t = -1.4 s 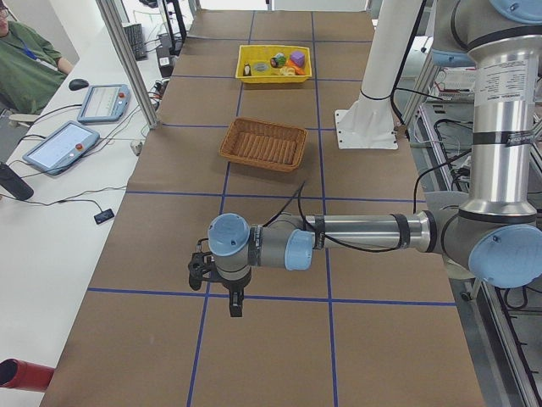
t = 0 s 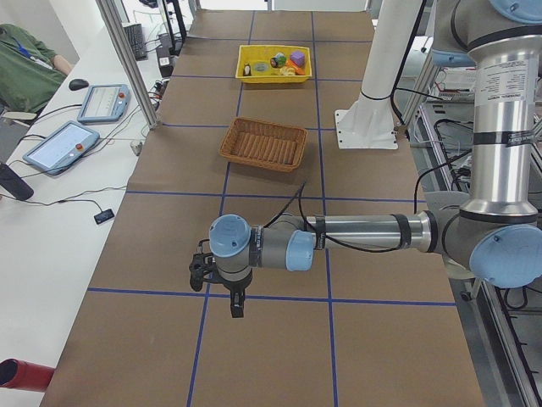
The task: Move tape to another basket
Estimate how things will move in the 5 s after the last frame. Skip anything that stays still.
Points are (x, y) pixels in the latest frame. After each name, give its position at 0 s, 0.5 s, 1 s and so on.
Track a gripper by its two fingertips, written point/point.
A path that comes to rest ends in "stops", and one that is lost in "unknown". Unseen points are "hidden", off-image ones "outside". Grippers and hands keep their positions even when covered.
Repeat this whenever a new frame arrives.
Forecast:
yellow tape roll: (261, 68) (261, 68) (261, 68) (261, 68) (261, 68) (261, 68) (261, 68) (261, 68) (261, 68) (257, 63) (250, 55)
robot's left gripper: (239, 310)/(240, 279) (236, 305)/(238, 274) (235, 297)/(238, 266) (229, 293)/(233, 263) (230, 297)/(234, 267) (230, 297)/(233, 267) (229, 298)/(232, 267) (228, 299)/(231, 269) (228, 300)/(231, 269) (228, 300)/(232, 270) (224, 296)/(228, 266)
robot's right gripper: (269, 4)/outside (264, 6)/outside (259, 14)/(254, 8) (258, 34)/(252, 28) (259, 50)/(253, 44) (258, 60)/(252, 55) (260, 66)/(253, 60) (263, 69)/(256, 63) (264, 71)/(258, 65) (261, 68)/(259, 66) (255, 53)/(253, 52)

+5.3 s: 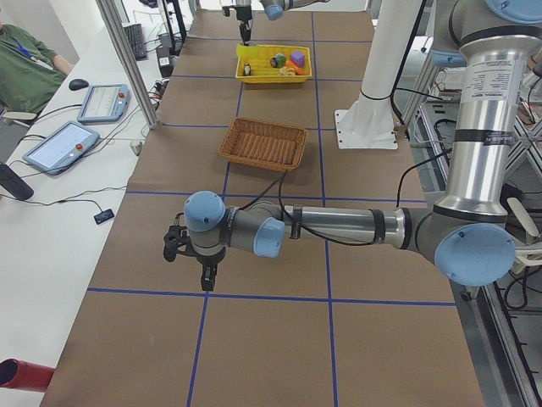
yellow tape roll: (246, 51) (248, 59) (255, 62) (267, 59) (277, 57) (283, 52) (287, 47) (289, 44) (291, 46) stops
robot's left gripper: (211, 284)/(216, 255) (205, 252)/(207, 225) (214, 220)/(210, 194) (228, 168)/(216, 146) (245, 130)/(233, 109) (257, 100)/(244, 79) (268, 79)/(254, 60) (273, 71)/(258, 52) (278, 61)/(263, 42) (285, 56)/(270, 38) (288, 54)/(274, 35)
robot's right gripper: (249, 51)/(248, 51) (247, 62)/(247, 62) (259, 74)/(260, 76) (271, 72)/(271, 75) (280, 68)/(281, 72) (286, 63)/(287, 67) (288, 59)/(289, 63) (290, 57)/(291, 61) (292, 60)/(292, 64) stops

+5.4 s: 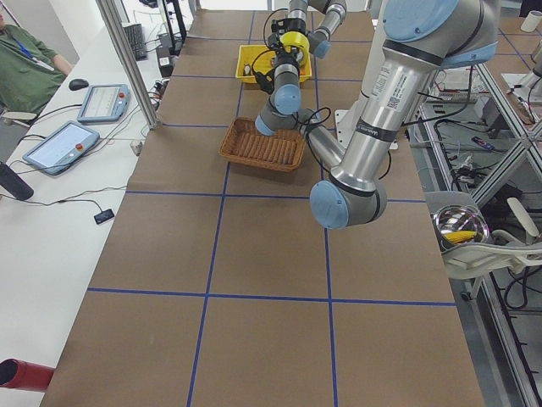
yellow tape roll: (294, 47) (294, 47) (294, 47) (295, 47) (296, 49) (296, 52) (295, 54) (289, 66) (279, 83) (269, 101) (262, 124)
robot's left gripper: (290, 52)/(277, 35) (291, 50)/(279, 35) (290, 49)/(280, 36) (290, 48)/(282, 38) (289, 47)/(284, 40) (289, 46)/(286, 42) (290, 47)/(286, 43) (280, 60)/(277, 55) (271, 74)/(269, 69) (269, 93)/(268, 88) (263, 120)/(263, 116)
robot's right gripper: (294, 61)/(294, 65) (294, 61)/(294, 65) (294, 61)/(294, 65) (294, 60)/(294, 65) (293, 56)/(294, 67) (290, 47)/(294, 66) (284, 45)/(286, 63) (260, 43)/(259, 53) (239, 30)/(239, 34) (232, 27)/(231, 24) (236, 23)/(233, 17)

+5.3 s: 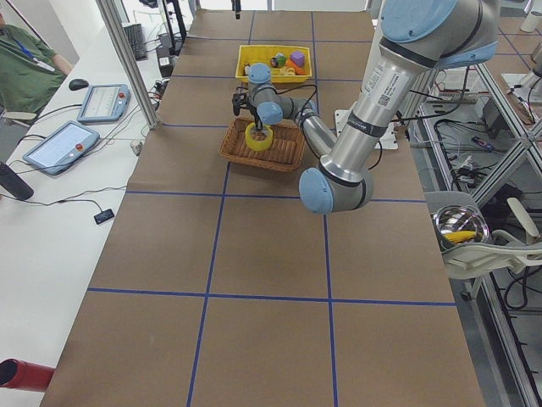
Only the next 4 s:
robot's left gripper: (259, 131)/(259, 127) (258, 139)/(258, 135) (263, 134)/(264, 120) (248, 136)/(253, 121) (221, 184)/(229, 165) (214, 261)/(220, 234) (223, 304)/(229, 272) stops
robot's right gripper: (240, 22)/(237, 14) (245, 19)/(241, 12) (247, 15)/(244, 8) (248, 12)/(245, 4) (254, 10)/(251, 3) (259, 11)/(257, 5) (266, 12)/(264, 5) stops

